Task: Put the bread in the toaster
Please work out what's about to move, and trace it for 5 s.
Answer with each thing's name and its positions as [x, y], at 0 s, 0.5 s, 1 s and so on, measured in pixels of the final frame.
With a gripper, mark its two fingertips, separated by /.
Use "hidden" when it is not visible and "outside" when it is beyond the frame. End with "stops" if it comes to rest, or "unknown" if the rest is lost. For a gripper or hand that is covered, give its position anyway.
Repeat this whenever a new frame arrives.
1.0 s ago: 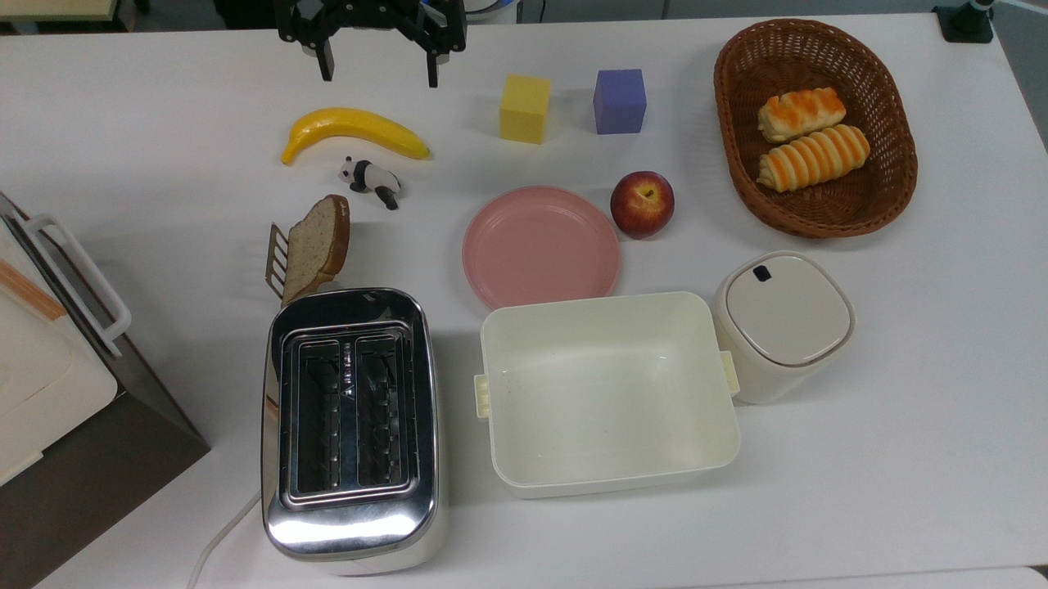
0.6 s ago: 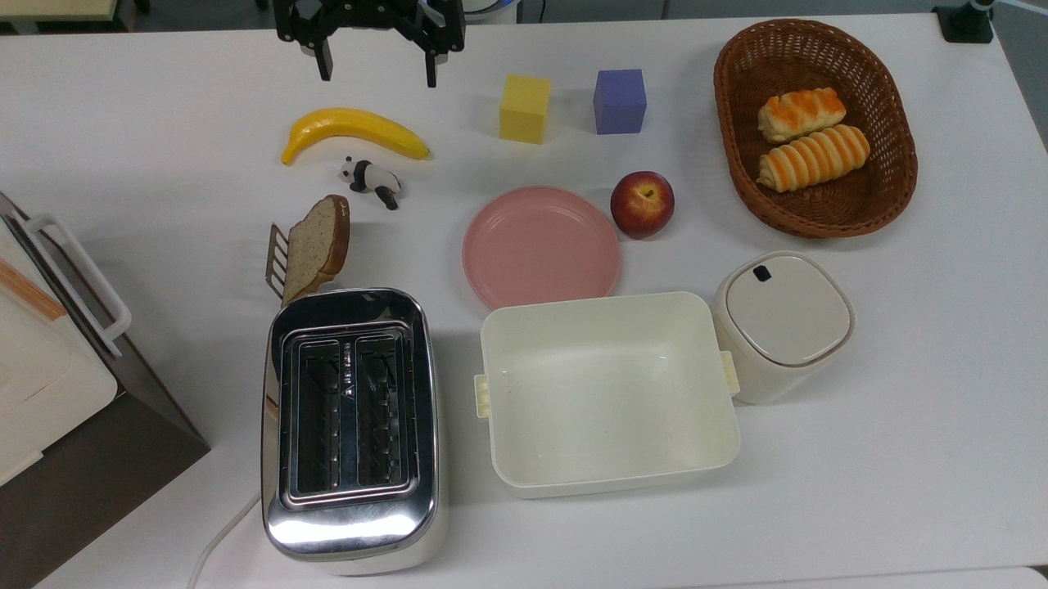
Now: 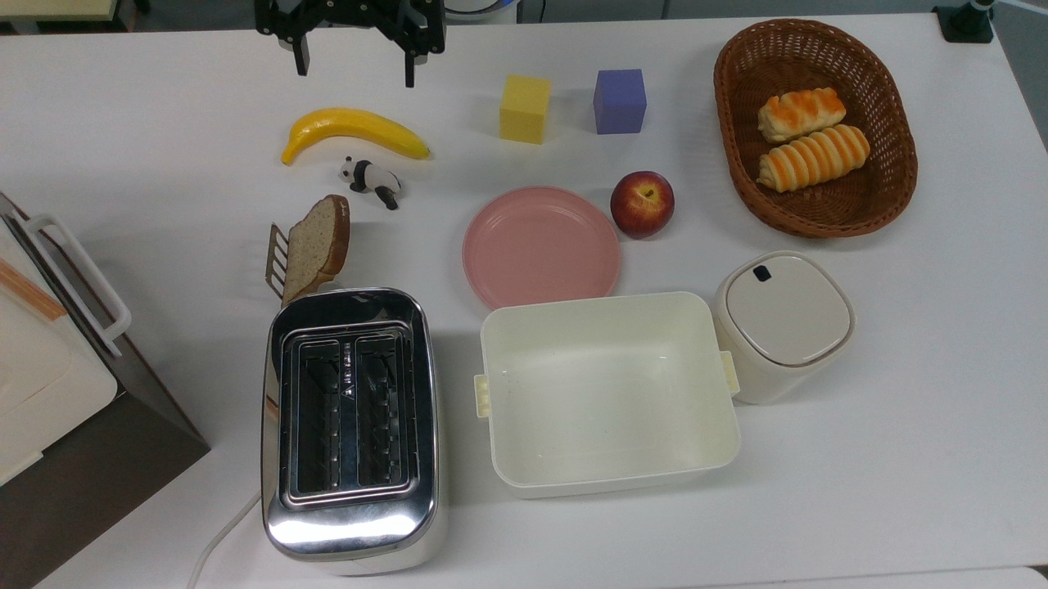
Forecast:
slice of bread: [316, 250] [316, 250] [316, 250] [315, 252] [309, 259] [293, 258] [251, 246] [239, 249] [257, 266] [286, 286] [352, 312]
gripper: [308, 69]/[406, 80] [276, 126]/[367, 139] [281, 202]/[362, 214] [291, 219]/[367, 228] [321, 228]/[331, 229] [311, 227]/[319, 229] [258, 201]/[267, 204] [243, 190]/[253, 194] [274, 206]/[285, 210] [284, 221]/[296, 225] [359, 247]/[371, 250]

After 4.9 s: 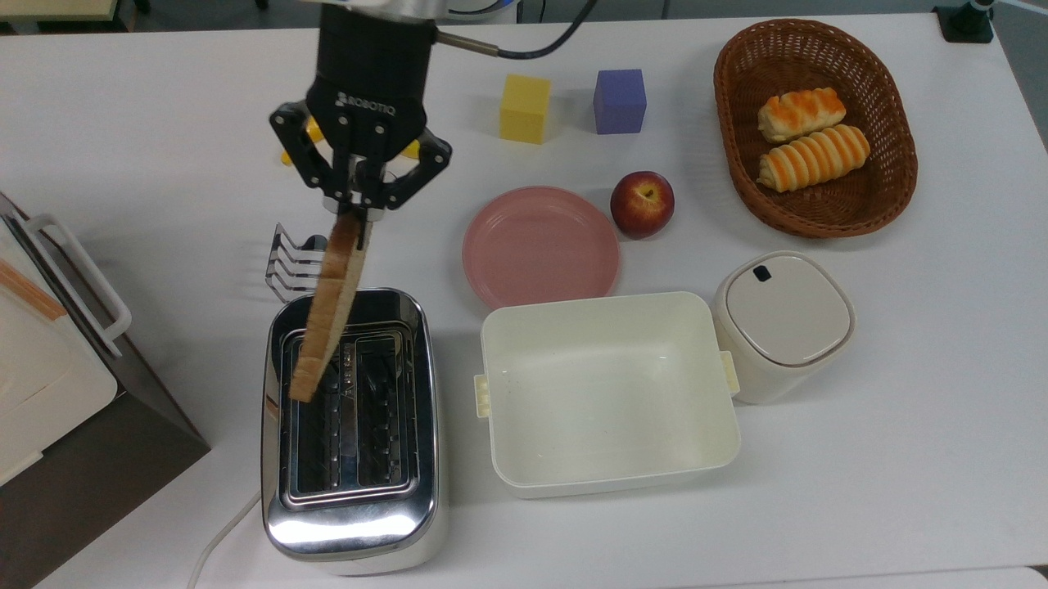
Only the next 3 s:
slice of bread: [331, 304] [403, 333] [389, 340] [380, 344] [374, 370] [378, 406] [387, 406]
gripper: [339, 240]/[351, 243] [419, 274]/[431, 276] [390, 281]/[402, 283] [375, 286]/[386, 288] [360, 287]/[406, 293] [331, 270]/[432, 284] [323, 96]/[427, 115]

